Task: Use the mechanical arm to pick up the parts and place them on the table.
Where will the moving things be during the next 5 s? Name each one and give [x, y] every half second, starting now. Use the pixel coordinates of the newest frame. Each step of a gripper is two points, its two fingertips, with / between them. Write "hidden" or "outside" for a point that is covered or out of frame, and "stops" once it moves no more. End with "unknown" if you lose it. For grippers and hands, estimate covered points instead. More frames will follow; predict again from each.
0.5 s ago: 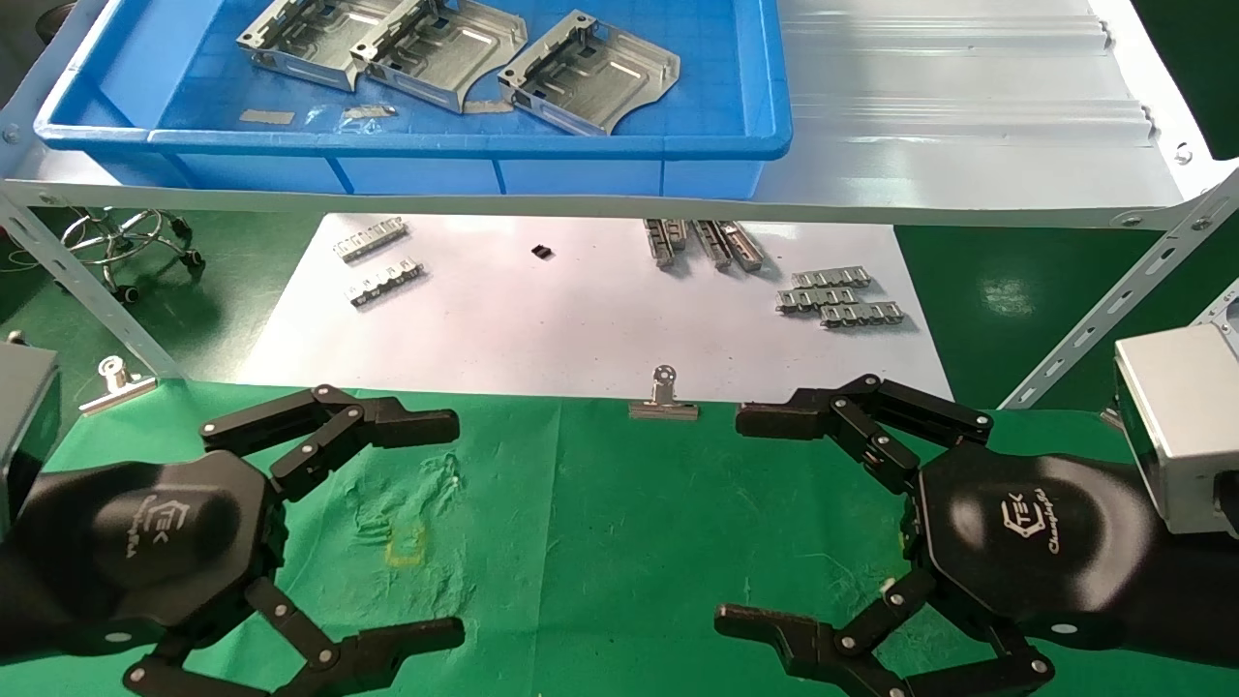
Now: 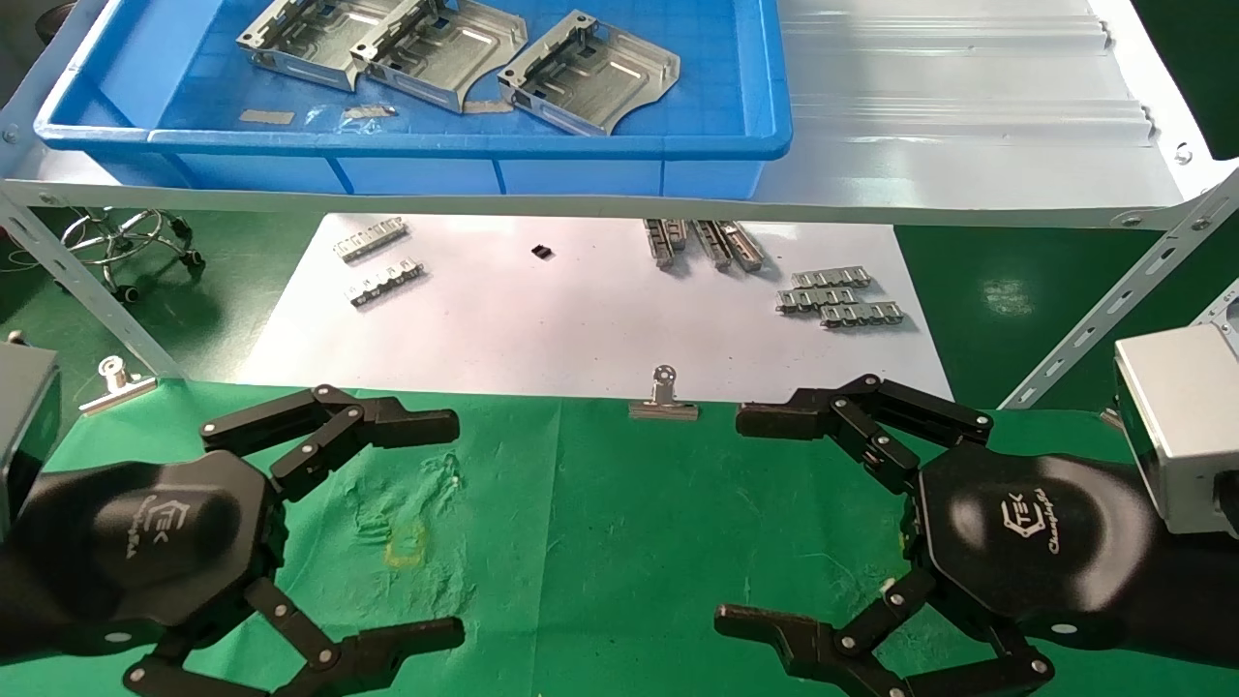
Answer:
stamped metal bracket: [592, 74] [592, 74] [592, 74] [592, 74] [592, 74] [592, 74] [594, 70] [581, 56] [536, 0] [513, 147] [437, 465]
left gripper: [457, 424]/[463, 631] [483, 283]/[506, 441] [509, 141]/[549, 250] [534, 0]/[592, 60] [515, 8]/[575, 62] [530, 14]/[585, 72] [542, 15]/[583, 46] [548, 4]/[575, 14] outside [503, 39]/[569, 62] [467, 350]/[498, 391]
right gripper: [736, 418]/[716, 620] [722, 438]/[707, 590] [709, 457]/[697, 560] [695, 476]/[687, 530] [693, 496]/[691, 511] stops

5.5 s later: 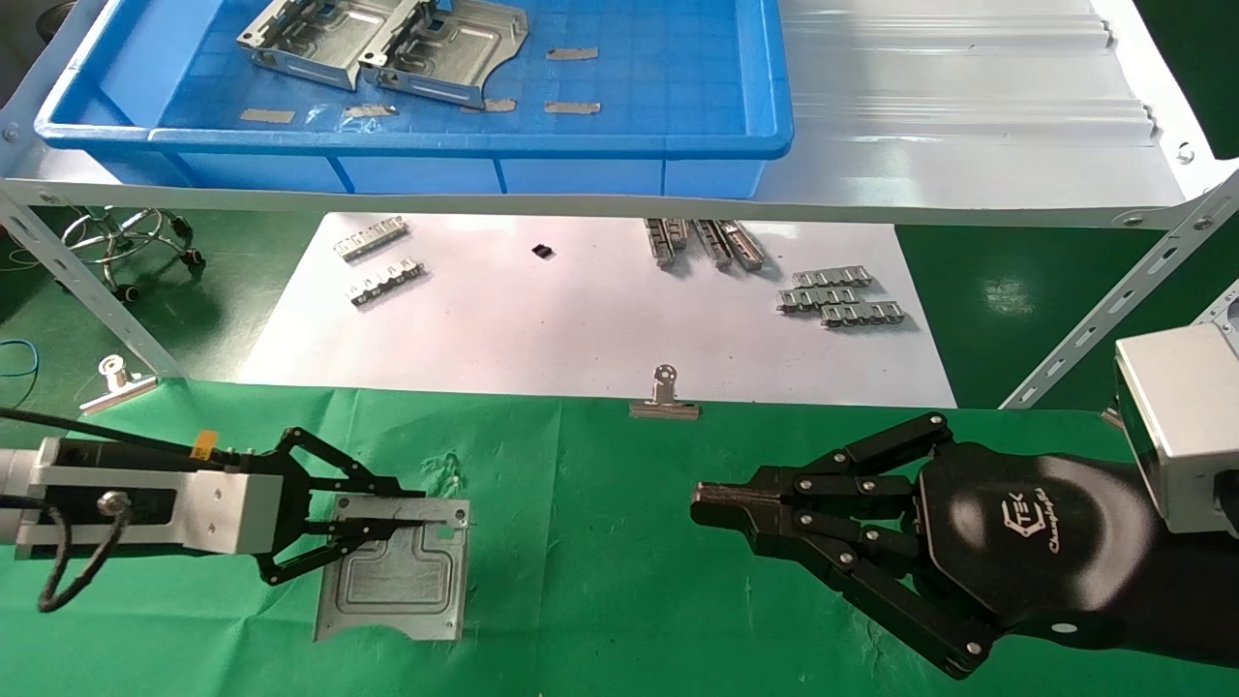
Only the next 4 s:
left gripper: [426, 494]/[437, 523] [431, 491]/[435, 519] [434, 489]/[432, 536] [434, 488]/[428, 585] [442, 461]/[441, 594] [453, 433]/[461, 585] [457, 425]/[467, 598] [458, 430]/[465, 627] [459, 434]/[463, 651]
right gripper: [693, 496]/[691, 511] [693, 496]/[691, 511] [693, 495]/[691, 512] [693, 494]/[690, 513] [696, 479]/[689, 530] [713, 445]/[697, 576] [724, 428]/[705, 601] [731, 423]/[711, 611] [736, 418]/[716, 620]

